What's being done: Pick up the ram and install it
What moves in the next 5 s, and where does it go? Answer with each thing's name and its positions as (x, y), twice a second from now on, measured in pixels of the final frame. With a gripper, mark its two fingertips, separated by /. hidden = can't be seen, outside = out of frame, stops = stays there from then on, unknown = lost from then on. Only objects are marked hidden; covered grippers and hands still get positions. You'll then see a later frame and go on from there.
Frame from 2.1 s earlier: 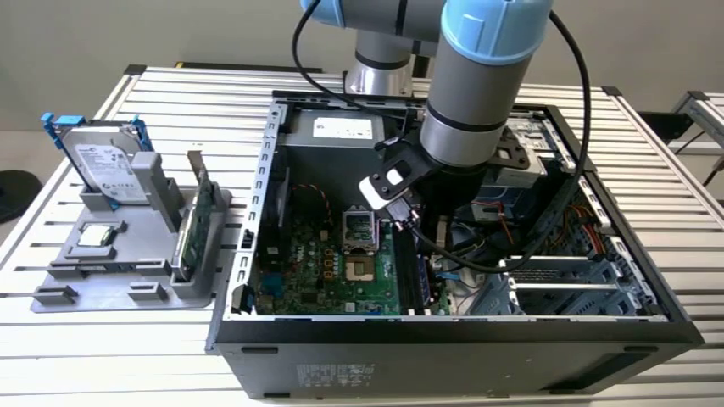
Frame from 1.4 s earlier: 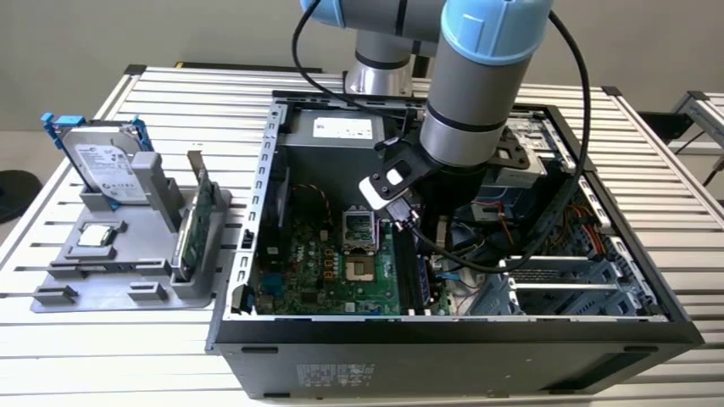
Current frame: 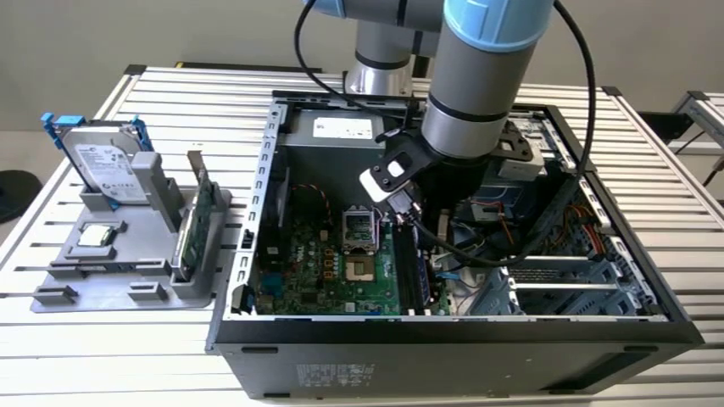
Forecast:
gripper: (426, 246)/(426, 246) (425, 247)/(425, 247) (424, 247)/(424, 247) (423, 249)/(423, 249) (425, 242)/(425, 242) (427, 236)/(427, 236) (427, 236)/(427, 236) (427, 236)/(427, 236) (428, 231)/(428, 231) (432, 222)/(432, 222) (435, 213)/(435, 213)

